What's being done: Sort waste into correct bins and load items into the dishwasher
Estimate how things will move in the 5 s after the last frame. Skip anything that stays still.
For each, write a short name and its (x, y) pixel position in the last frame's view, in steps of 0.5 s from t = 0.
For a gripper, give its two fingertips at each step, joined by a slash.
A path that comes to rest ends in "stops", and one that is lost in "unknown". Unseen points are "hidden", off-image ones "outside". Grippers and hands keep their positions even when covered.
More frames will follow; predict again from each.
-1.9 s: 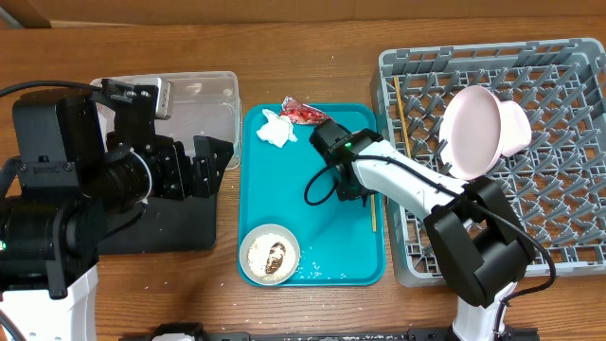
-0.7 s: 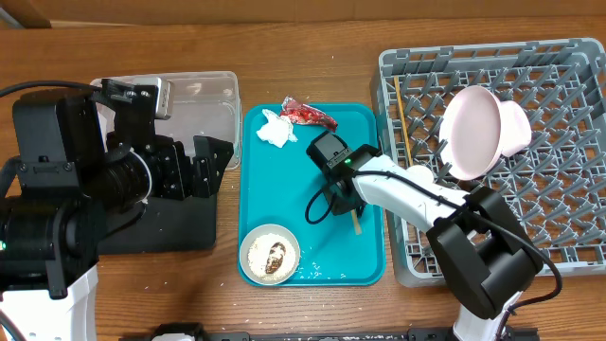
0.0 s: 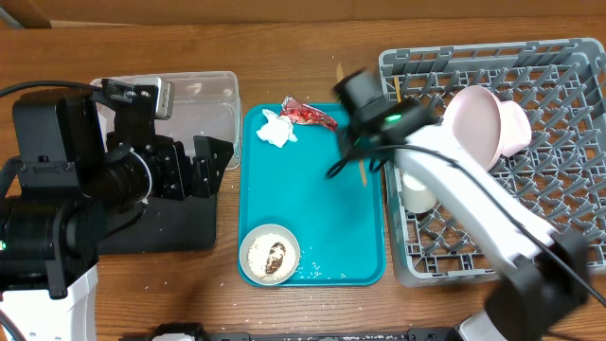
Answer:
wooden chopstick: (352, 124) (408, 88) (406, 126) stops
robot's left gripper: (176, 144)/(231, 148) (176, 144)/(231, 148) (176, 144)/(231, 148) (176, 144)/(231, 148) (176, 144)/(231, 148) (177, 144)/(231, 148) (177, 144)/(231, 148) (177, 144)/(231, 148) (176, 144)/(231, 148) (180, 143)/(234, 144) (265, 108)/(316, 113)
robot's right gripper: (361, 137)/(361, 137) (416, 108)/(417, 108) (402, 126)/(422, 123) (379, 130)/(436, 112) (424, 195)/(485, 172) (517, 206)/(594, 211) (462, 196)/(521, 197) (447, 187)/(501, 185) (443, 191)/(495, 189) stops

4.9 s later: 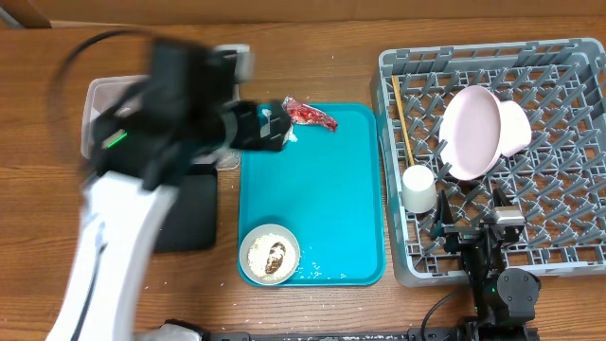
red foil wrapper: (308, 114) (308, 115) (296, 109) (281, 100) (191, 123) (169, 129) (169, 129) (169, 129) hidden (169, 129) (169, 129)
crumpled white napkin: (276, 129) (276, 129) (276, 129) (276, 129) (276, 129) hidden hidden hidden (209, 128) hidden (209, 128)
robot's left gripper: (241, 117)/(294, 120) (291, 99)/(331, 92) (318, 114)/(327, 111) (306, 107)/(306, 107) (197, 116)/(222, 99) (269, 119)/(305, 120) (275, 138)/(287, 138) (276, 118)/(277, 118) (216, 124)/(238, 118) (271, 172)/(283, 171) (289, 243)/(309, 243)

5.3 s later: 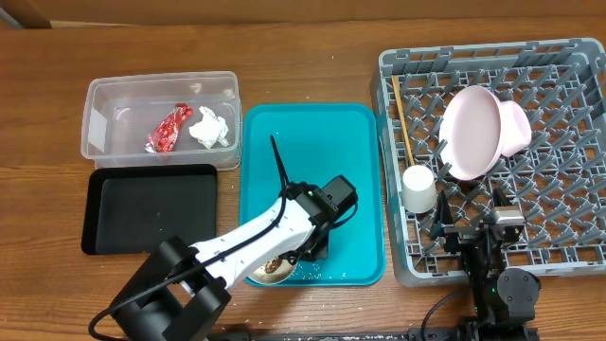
small white bowl: (269, 254) (265, 238) (221, 212) (184, 191) (169, 189) (170, 188) (198, 174) (318, 105) (385, 88) (417, 105) (429, 113)
white rice with brown food scrap: (270, 256) (266, 242) (217, 217) (177, 200) (175, 215) stops
robot's left gripper: (293, 252)/(300, 253) (294, 243)/(294, 243) (235, 183)/(235, 183) (188, 181)/(188, 181) (168, 184)/(168, 184) (154, 193)/(154, 193) (183, 179)/(183, 179) (310, 116)/(310, 116) (415, 87)/(415, 87) (440, 95)/(441, 95) (434, 109)/(443, 107)

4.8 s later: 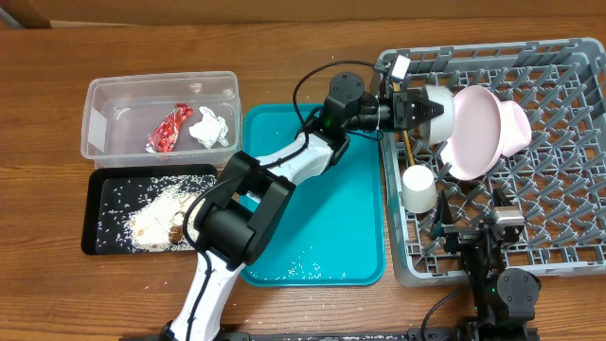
small white bowl: (437, 115) (418, 112) (410, 133) stops
robot's left gripper: (441, 110)/(443, 110) (398, 96)/(412, 86) (323, 113)/(359, 102) (187, 182)/(247, 180) (156, 213)/(220, 213) (180, 169)/(237, 180) (172, 198)/(227, 207) (175, 195)/(226, 198) (178, 200)/(228, 202) stops

